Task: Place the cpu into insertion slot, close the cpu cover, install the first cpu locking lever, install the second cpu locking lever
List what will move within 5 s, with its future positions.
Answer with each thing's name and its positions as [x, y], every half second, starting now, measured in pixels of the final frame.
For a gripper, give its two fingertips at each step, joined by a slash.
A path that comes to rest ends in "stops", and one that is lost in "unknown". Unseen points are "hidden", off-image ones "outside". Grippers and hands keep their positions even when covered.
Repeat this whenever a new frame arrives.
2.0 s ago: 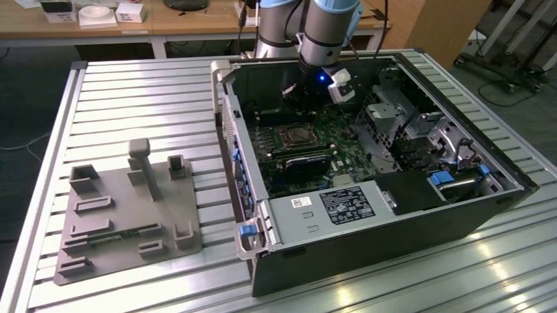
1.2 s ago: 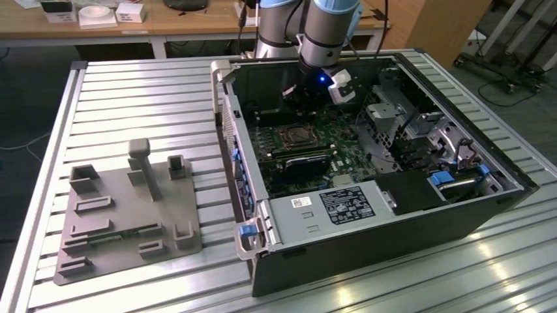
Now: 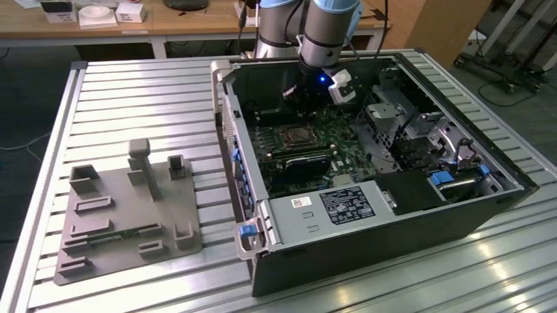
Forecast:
gripper: [302, 123]/[302, 123] [302, 124]/[302, 124] [302, 125]/[302, 125] [302, 125]/[302, 126] [303, 123]/[303, 123] [303, 121]/[303, 121] [303, 117]/[303, 117] [303, 115]/[303, 115] [298, 116]/[298, 116] [293, 117]/[293, 117] [287, 117]/[287, 117]

